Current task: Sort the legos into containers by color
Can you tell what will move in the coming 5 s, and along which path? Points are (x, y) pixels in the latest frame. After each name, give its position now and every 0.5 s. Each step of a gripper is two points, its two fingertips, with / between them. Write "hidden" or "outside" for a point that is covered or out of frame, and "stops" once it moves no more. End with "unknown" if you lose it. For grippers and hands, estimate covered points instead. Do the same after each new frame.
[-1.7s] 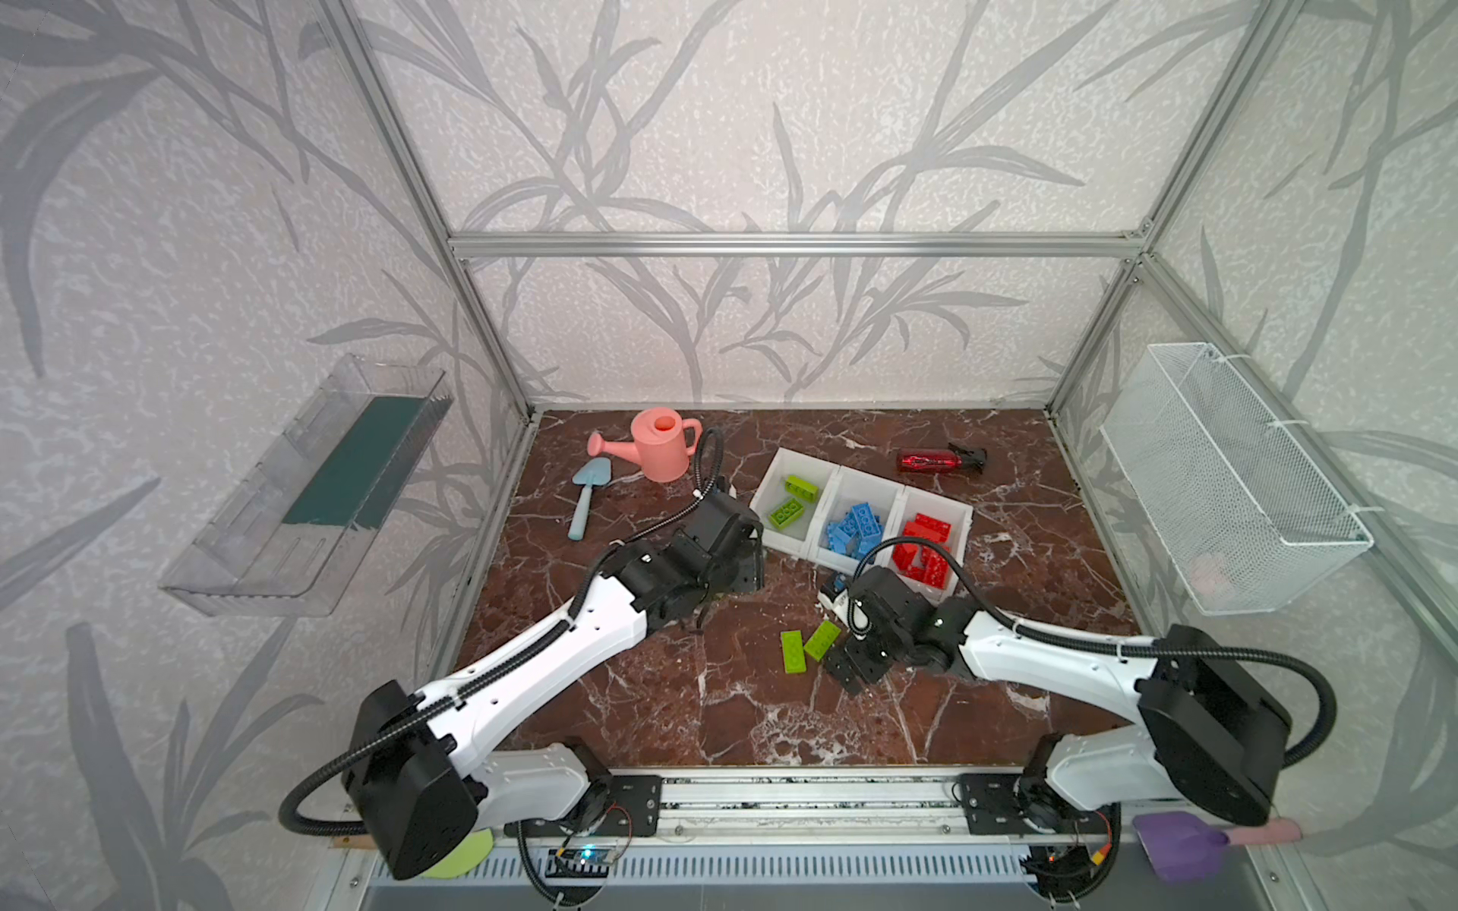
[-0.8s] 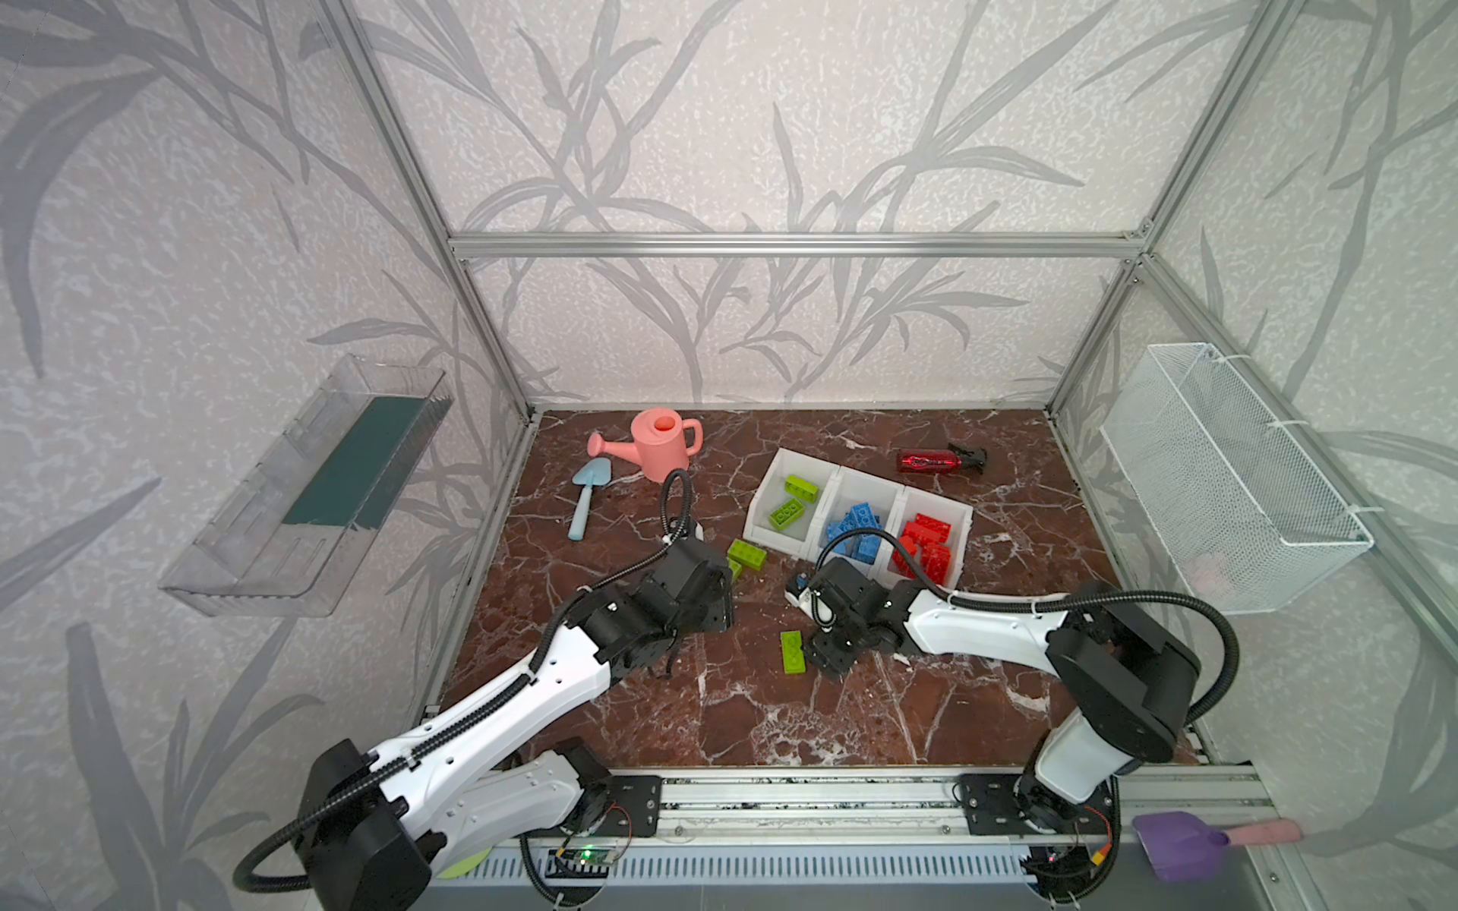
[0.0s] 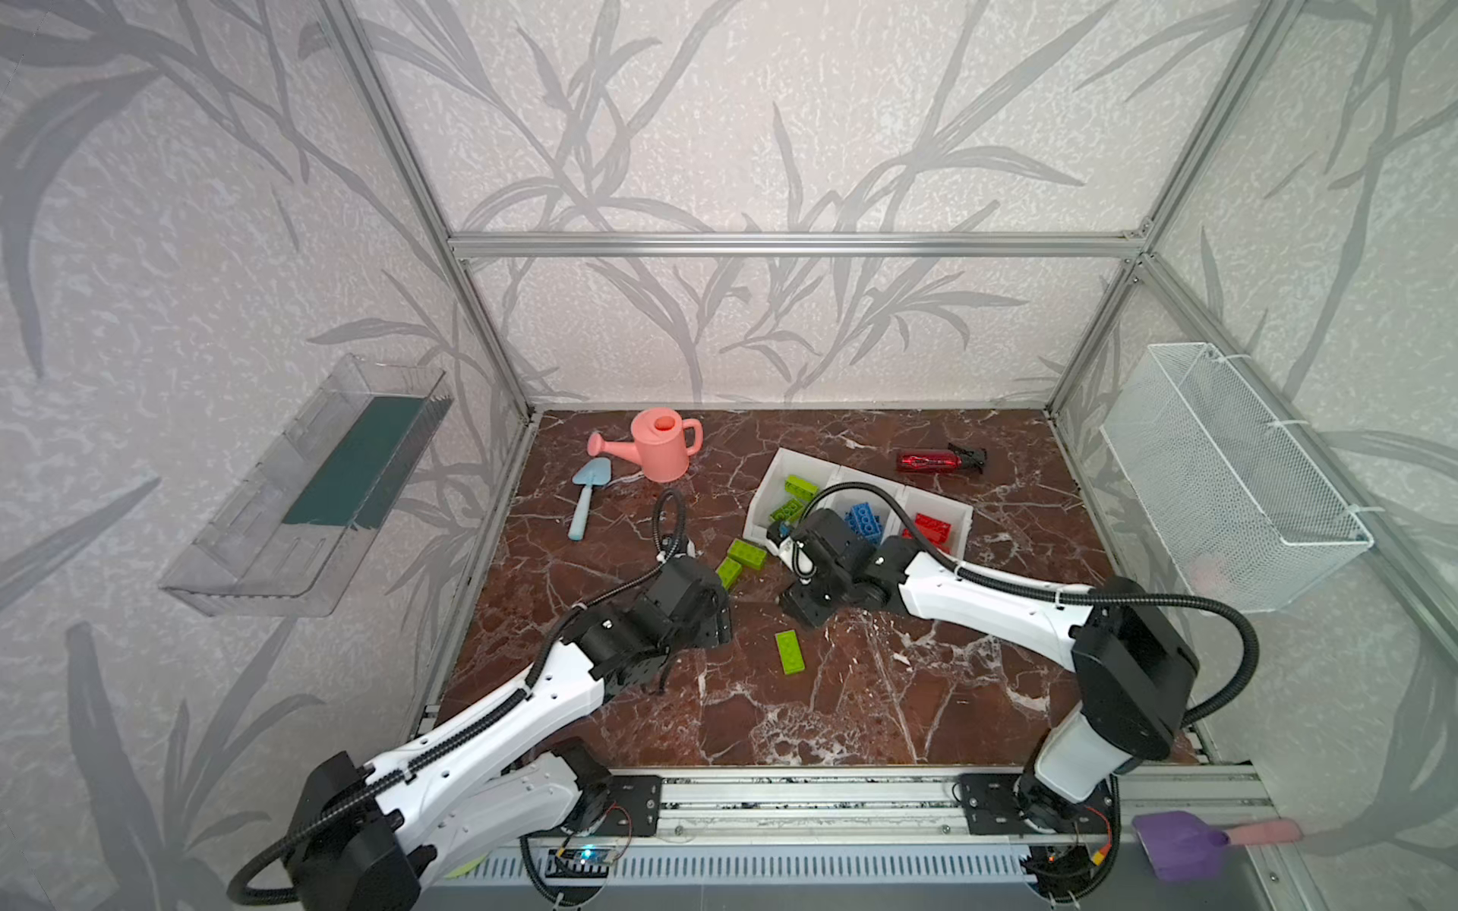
green lego brick: (791, 651) (791, 651) (791, 651) (791, 651) hidden hidden hidden hidden (800, 524) stops
robot's left gripper: (678, 611)/(726, 609) (669, 628)/(726, 624) (677, 634)/(732, 633) (725, 642)/(772, 647) (759, 657)/(803, 659) (769, 663)/(799, 663) (777, 658)/(794, 658) (763, 568)/(778, 567) (777, 506)/(791, 505) (775, 500)/(809, 499) (725, 532)/(770, 527)
robot's right gripper: (784, 605)/(810, 581) (780, 517)/(808, 502) (774, 497)/(809, 482) (793, 505)/(833, 488) (859, 560)/(904, 546) (887, 590)/(932, 578) (888, 591)/(932, 579) (886, 609)/(930, 596) (881, 614)/(924, 601) (880, 615)/(924, 601) (871, 609)/(912, 594)

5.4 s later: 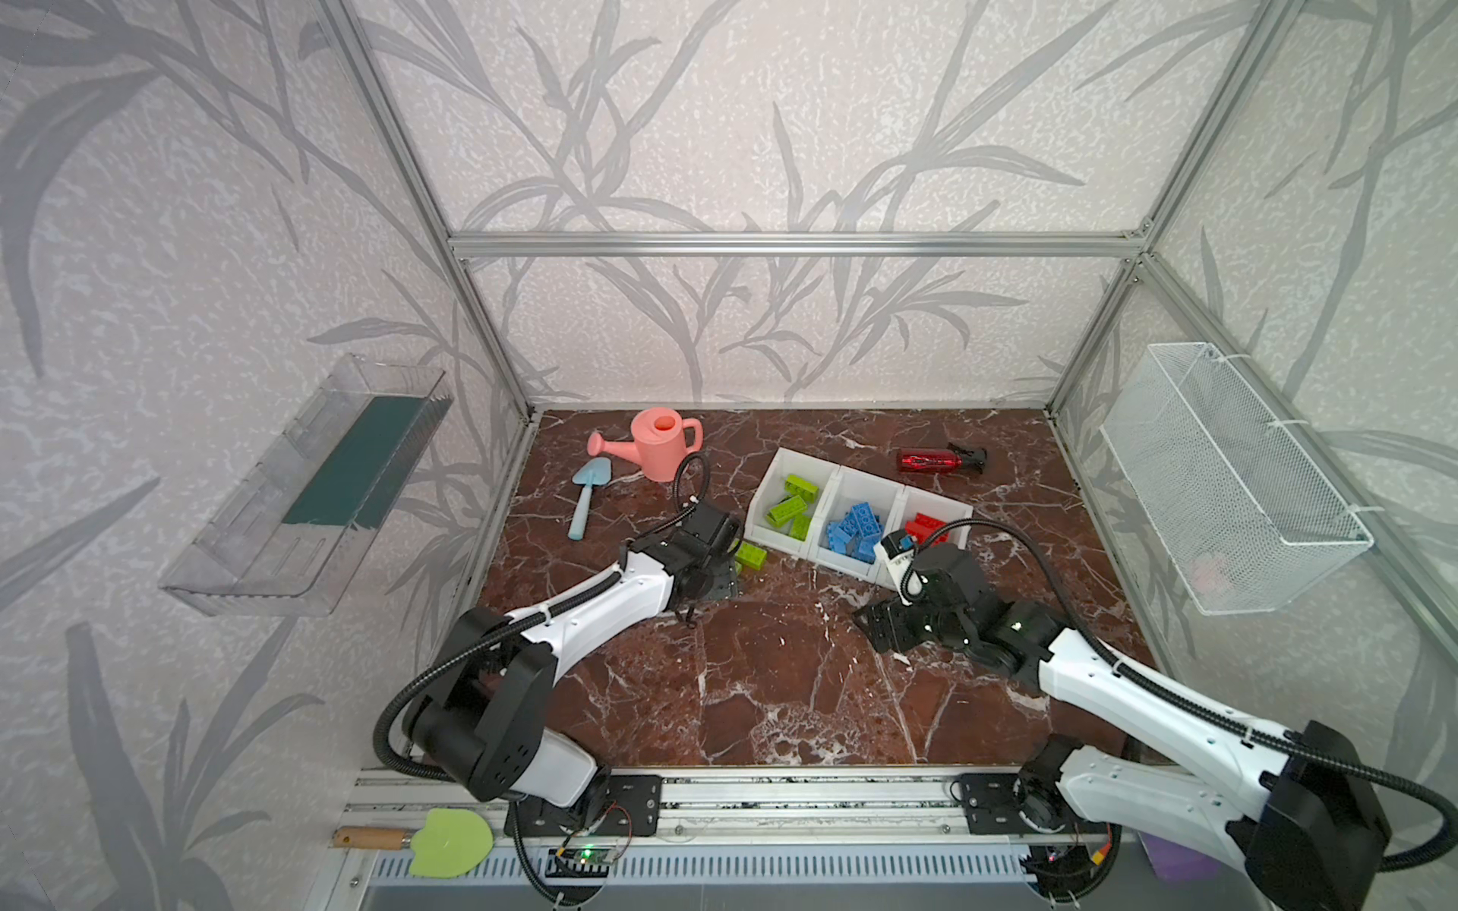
robot's left gripper: (682, 585)/(724, 581) (695, 579)/(734, 578) (710, 576)/(733, 575) (714, 575)/(730, 574) (753, 507)/(769, 506) (787, 487)/(802, 487) (784, 492)/(816, 493) (742, 513)/(786, 514) (719, 556)/(762, 560) (730, 545)/(770, 555) (732, 549)/(762, 556)
robot's right gripper: (853, 618)/(891, 601) (854, 618)/(894, 601) (854, 622)/(894, 604) (854, 623)/(893, 605) (858, 620)/(898, 601) (866, 637)/(913, 615) (875, 629)/(926, 613) (869, 617)/(924, 609) (840, 615)/(893, 600) stops

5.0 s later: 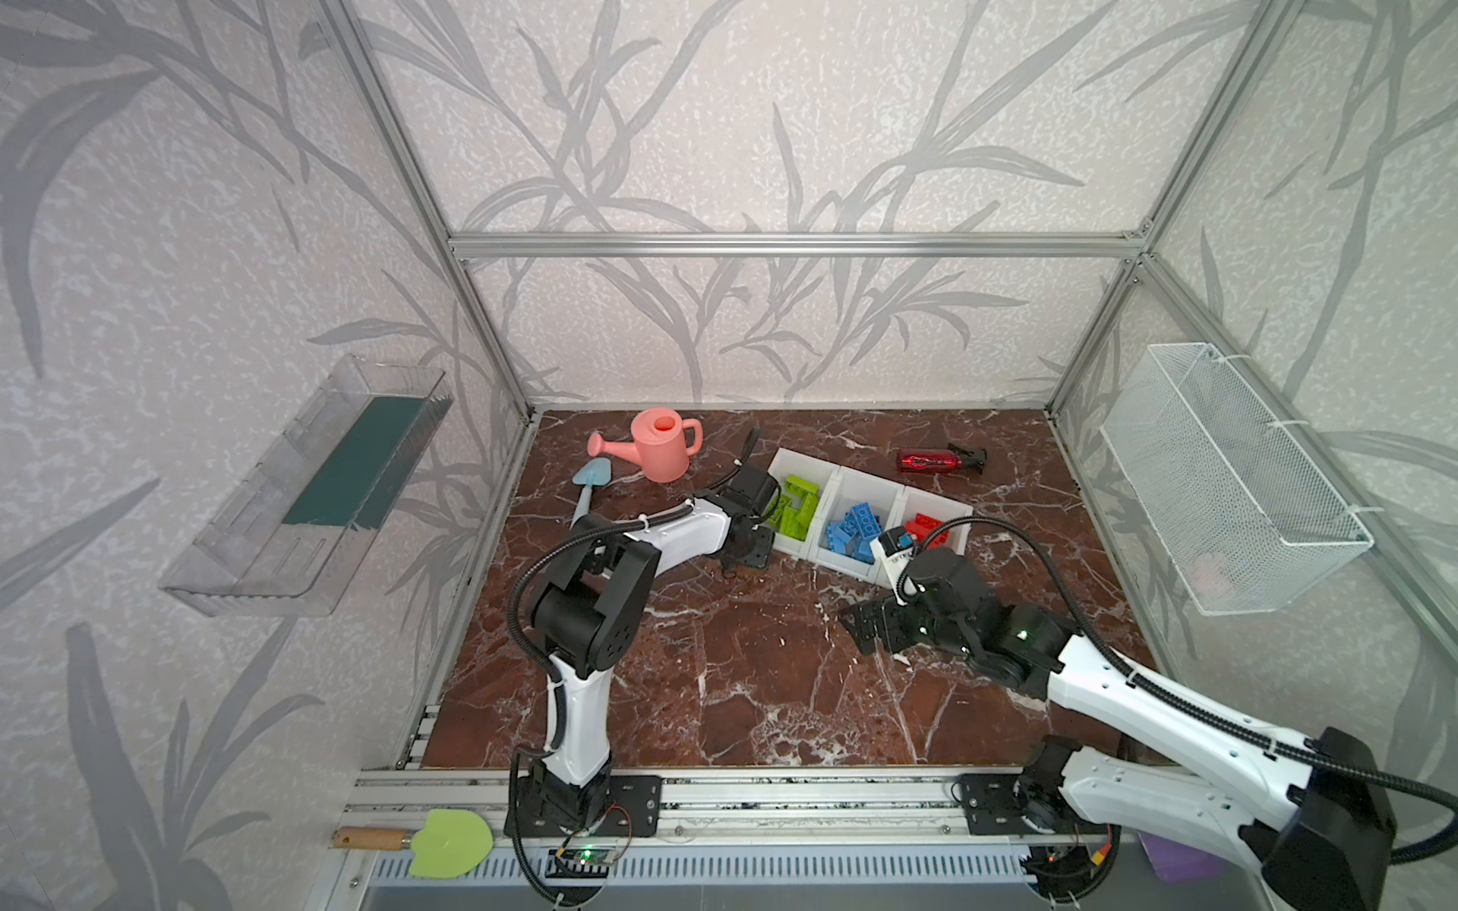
robot's left gripper: (731, 549)/(762, 557) (738, 542)/(769, 549) (779, 475)/(811, 483) (782, 484)/(815, 494) (767, 481)/(810, 492) (647, 518)/(702, 519) (548, 571)/(607, 561) (564, 544)/(616, 534) (565, 544)/(616, 534) (569, 554)/(625, 545) (572, 530)/(626, 522)
robot's right gripper: (840, 614)/(890, 595) (846, 610)/(896, 591) (871, 614)/(922, 595) (887, 617)/(940, 600) (907, 606)/(966, 590) (942, 576)/(1009, 565) (976, 557)/(1040, 565) (985, 537)/(1047, 546) (991, 532)/(1052, 543) (964, 540)/(1020, 546) (937, 520)/(991, 516)

